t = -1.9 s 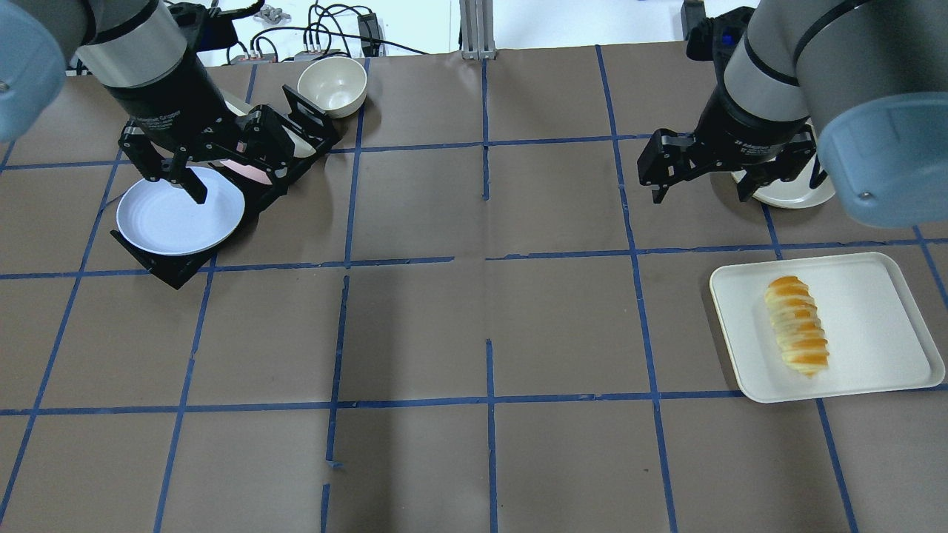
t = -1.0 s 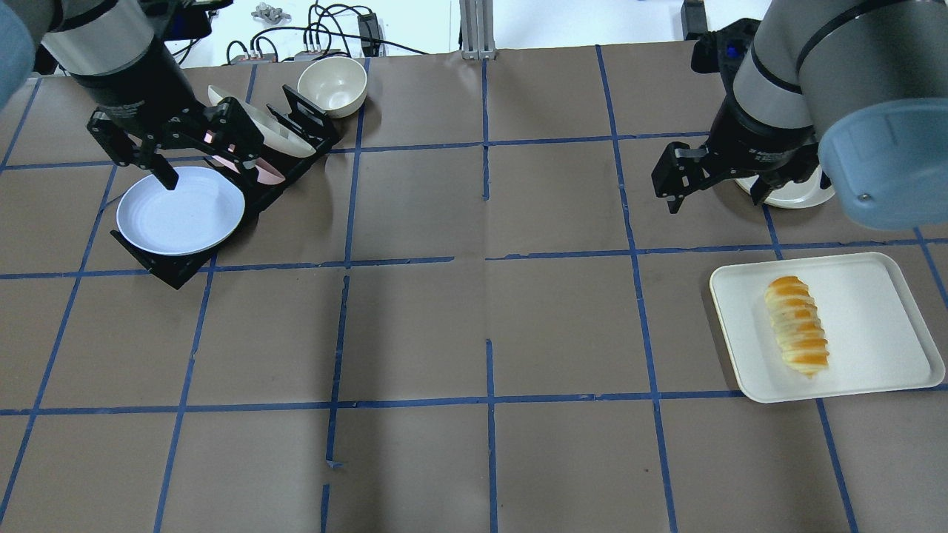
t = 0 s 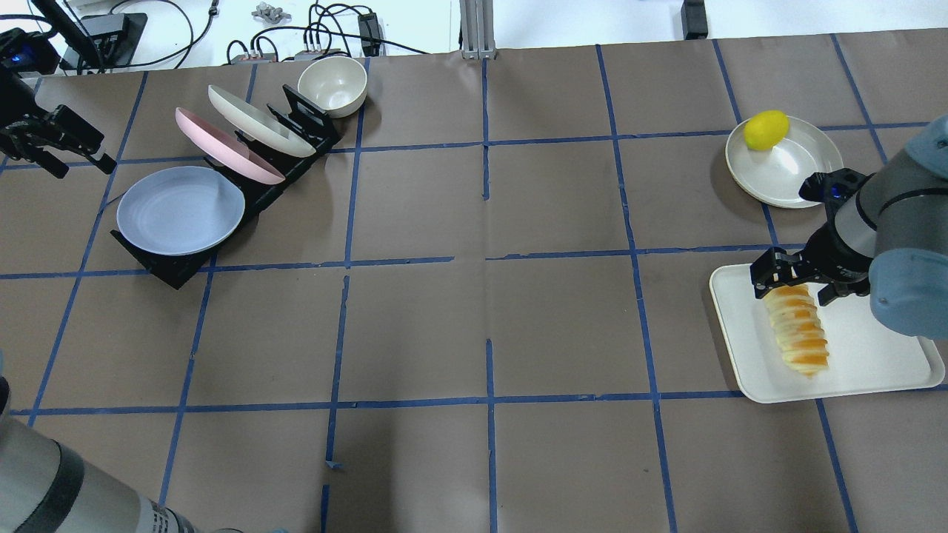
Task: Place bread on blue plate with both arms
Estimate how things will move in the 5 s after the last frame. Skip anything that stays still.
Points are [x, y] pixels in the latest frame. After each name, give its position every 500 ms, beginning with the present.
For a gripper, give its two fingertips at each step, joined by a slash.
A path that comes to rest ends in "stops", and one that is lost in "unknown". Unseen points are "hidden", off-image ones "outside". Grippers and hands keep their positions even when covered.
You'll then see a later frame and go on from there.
blue plate: [181, 210] [181, 210] [181, 210] [180, 211] [178, 211] [174, 209] [162, 201] [178, 199] [248, 206] [349, 218] [450, 230]
striped bread roll: [797, 324] [796, 325] [796, 325] [809, 311] [837, 283] [840, 245] [788, 223] [754, 228] stops
robot's left gripper: [64, 172]/[109, 168] [89, 173]/[127, 168] [114, 191]/[147, 186] [123, 204]/[149, 200] [130, 208]/[137, 207] [127, 201]/[129, 201] [109, 190]/[112, 190] [117, 184]/[120, 183] [200, 197]/[203, 197] [325, 206]/[329, 206] [412, 214]/[416, 214]
robot's right gripper: [760, 292]/[819, 299] [763, 296]/[817, 305] [759, 300]/[808, 309] [781, 297]/[792, 299] [816, 264]/[830, 266] [806, 208]/[807, 208] [724, 193]/[724, 193] [709, 202]/[709, 202] stops

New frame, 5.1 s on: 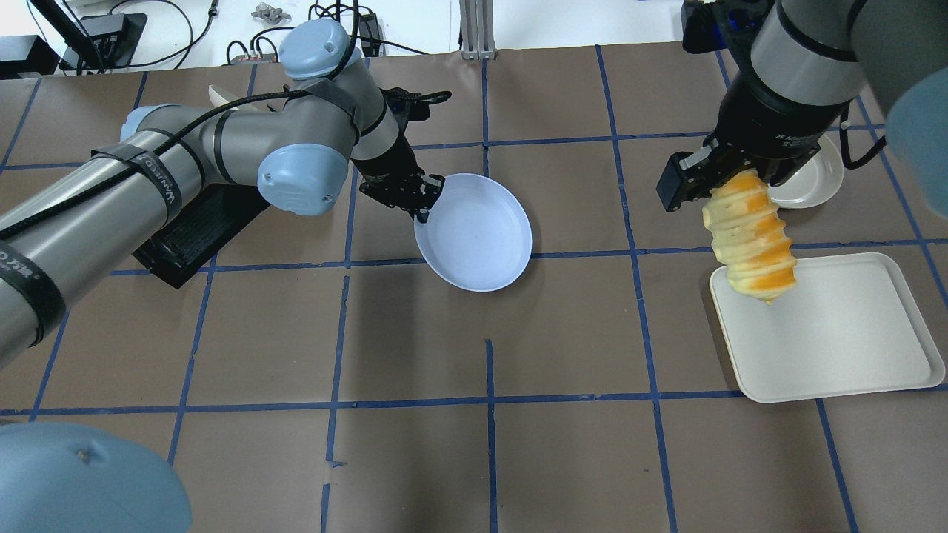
striped bread roll: [749, 234] [747, 237] [729, 239] [601, 224] [546, 220] [495, 216] [491, 224] [489, 234] stops
robot's left gripper: [420, 217]/[424, 217] [423, 222]/[432, 223] [373, 196]/[417, 198] [290, 177]/[354, 181] [245, 168]/[315, 171] [234, 161]/[305, 163] [225, 168]/[296, 170] [212, 175]/[283, 177] [209, 177]/[279, 182] [205, 174]/[276, 178] [206, 172]/[279, 171]
robot's right gripper: [707, 205]/[707, 205] [704, 211]/[704, 211] [668, 208]/[668, 208] [573, 202]/[573, 202] [512, 203]/[512, 203] [482, 200]/[482, 200] [477, 211]/[477, 210] [462, 224]/[493, 204] [455, 225]/[498, 198] [469, 192]/[516, 161] [535, 146]/[595, 117]

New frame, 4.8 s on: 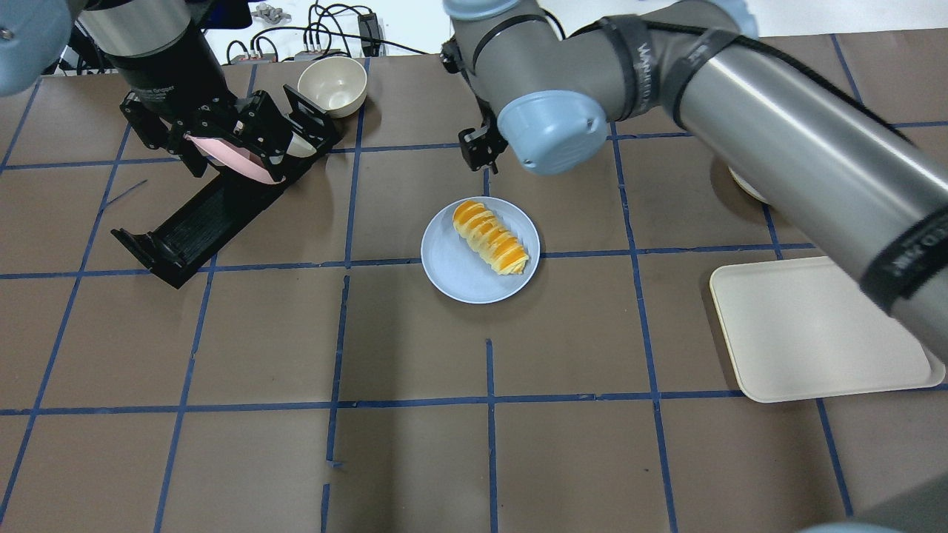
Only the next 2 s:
robot's right gripper: [508, 159]/[563, 129] [607, 130]/[675, 104] [674, 140]/[751, 119] [678, 215]/[759, 200] [690, 208]/[774, 197]

